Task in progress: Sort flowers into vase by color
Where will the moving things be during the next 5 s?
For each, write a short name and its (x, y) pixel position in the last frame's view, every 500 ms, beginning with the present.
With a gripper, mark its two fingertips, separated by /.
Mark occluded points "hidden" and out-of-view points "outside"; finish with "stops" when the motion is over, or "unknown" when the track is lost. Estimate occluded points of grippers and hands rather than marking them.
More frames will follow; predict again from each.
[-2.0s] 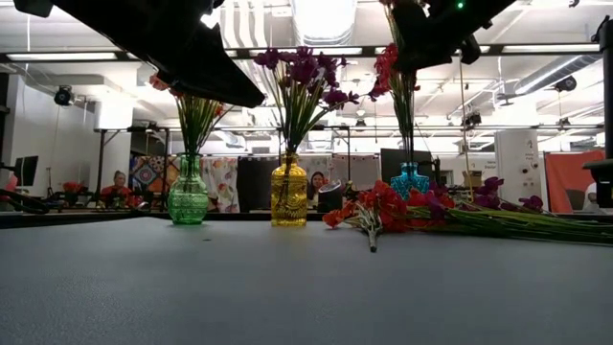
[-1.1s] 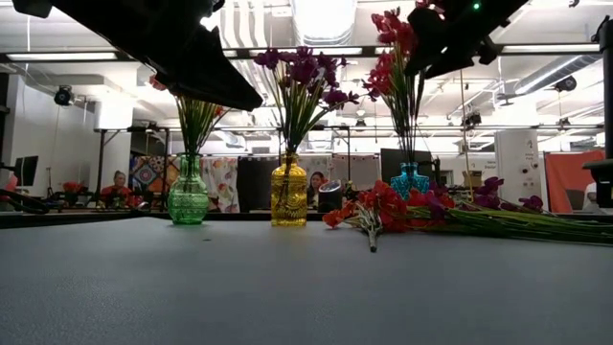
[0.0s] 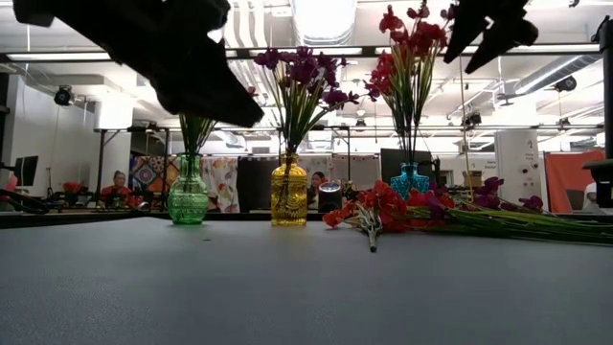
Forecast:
orange flower bunch: (368, 216) (368, 216) (368, 216) (368, 216) (370, 215) (378, 215) (382, 214) (377, 209) (364, 187) (347, 136) (329, 65)
red flower bunch: (471, 217) (471, 217) (471, 217) (471, 217) (471, 217) (474, 217) (479, 218) (481, 218) (480, 217) (475, 214) (459, 204)
robot's left gripper: (253, 122)/(261, 116) (296, 151)/(309, 143) (338, 180)/(358, 175) (352, 199)/(375, 198) (370, 228)/(407, 230) (369, 235)/(387, 235) (372, 237)/(373, 237) (333, 219)/(333, 219) (288, 168)/(288, 168) (262, 92)/(262, 92) (238, 17)/(238, 17)
robot's right gripper: (446, 62)/(465, 71) (477, 75)/(498, 84) (505, 82)/(526, 94) (527, 86)/(547, 99) (522, 95)/(540, 105) (520, 104)/(536, 112) (518, 105)/(533, 112) (514, 103)/(529, 111) (510, 102)/(523, 110) (508, 94)/(517, 103) (509, 78)/(512, 95)

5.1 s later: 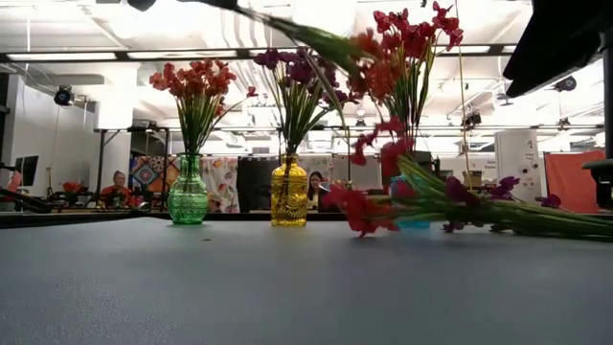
orange flower bunch: (326, 51) (374, 13) hidden hidden hidden hidden (319, 19) (324, 42) (328, 58) (329, 58) (285, 50)
red flower bunch: (456, 201) (464, 218) stops
robot's left gripper: (235, 5)/(235, 5) outside outside outside outside outside outside outside outside outside outside
robot's right gripper: (509, 78)/(512, 95) (509, 75)/(510, 93) (456, 35)/(448, 65) outside/(402, 6) outside outside outside outside outside outside outside

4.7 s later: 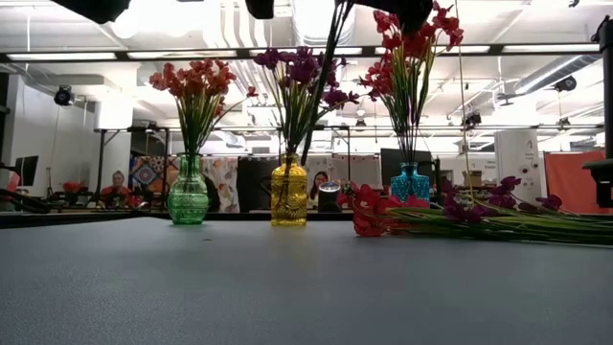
orange flower bunch: (329, 58) (256, 46) (226, 48) (210, 56) (208, 68) (207, 79) (204, 87) (201, 93) (198, 99) (195, 103) (195, 103)
robot's left gripper: outside outside outside (222, 37)/(223, 37) (218, 51)/(218, 51) (221, 68)/(221, 68) (217, 81)/(218, 81) (213, 82)/(219, 81) (195, 84)/(212, 83) (183, 84)/(203, 84) (183, 84)/(203, 86)

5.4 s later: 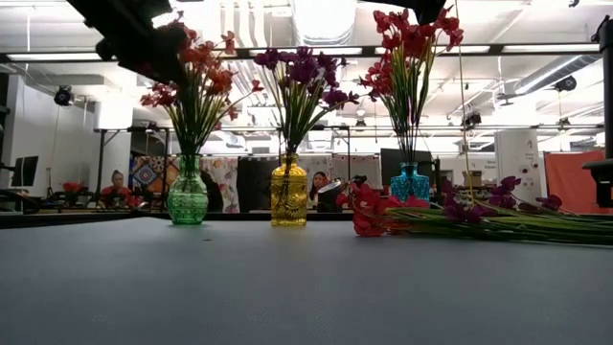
purple flower bunch: (525, 214) (525, 214) (525, 214) (525, 214) (525, 214) (525, 214) (525, 214) (522, 214) (519, 214) (507, 185) (481, 110)
robot's left gripper: (171, 83)/(187, 86) (139, 79)/(153, 79) (115, 57)/(125, 50) (122, 13)/outside outside (33, 2)/outside (76, 44)/(42, 24) (133, 106)/(126, 112) (155, 119)/(156, 131) (153, 127)/(156, 140) (160, 127)/(166, 138)
robot's right gripper: outside outside outside/(346, 2) (400, 64)/(405, 79) (469, 112)/(471, 126) (548, 153)/(553, 158) (611, 182)/outside (608, 216)/outside (596, 243)/outside (591, 237)/(594, 235) (552, 172)/(553, 173)

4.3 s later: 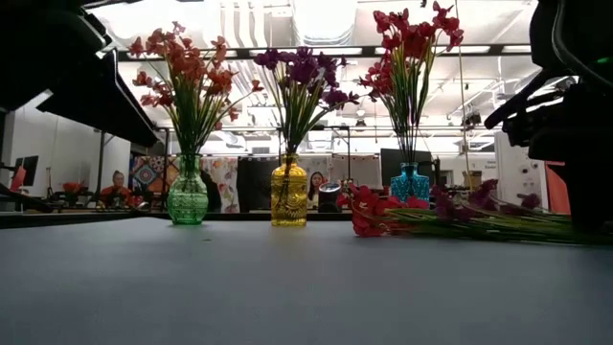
purple flower bunch: (517, 215) (491, 140) (465, 65) (394, 21) (325, 30) (303, 38) (296, 46) (293, 52) (292, 57) (291, 61) (290, 64)
robot's left gripper: (151, 128)/(154, 141) (155, 125)/(159, 137) (176, 127)/(182, 137) (182, 109)/(182, 123) (221, 8)/(212, 15) outside (174, 22)/(170, 23) (171, 26)/(169, 28) (179, 25)/(174, 25) (206, 92)/(208, 91) (216, 108)/(219, 110)
robot's right gripper: (589, 238)/(598, 235) (588, 215)/(590, 215) (498, 101)/(499, 103) outside outside outside (294, 5)/(296, 6) (296, 23)/(297, 23) (295, 29)/(296, 29) (288, 41)/(290, 41) (286, 36)/(287, 36)

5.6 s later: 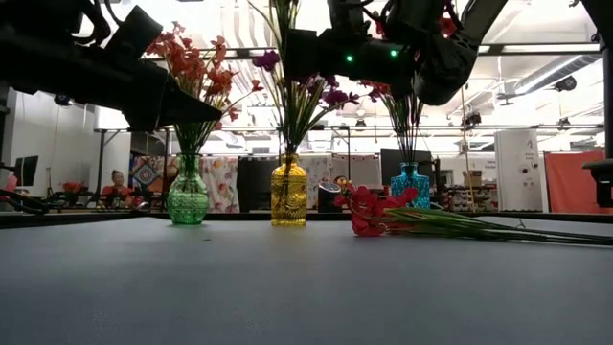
purple flower bunch: (288, 67) (287, 74) (288, 79) (288, 82) (286, 90) (285, 97) (282, 98) stops
robot's right gripper: (283, 47)/(285, 47) (283, 49)/(285, 49) (288, 59)/(289, 59) (289, 65)/(291, 66) (284, 74)/(293, 75) (281, 75)/(301, 77) (281, 72)/(308, 69) (270, 82)/(287, 80) (274, 74)/(281, 73) (284, 85)/(286, 85) (285, 92)/(288, 92)

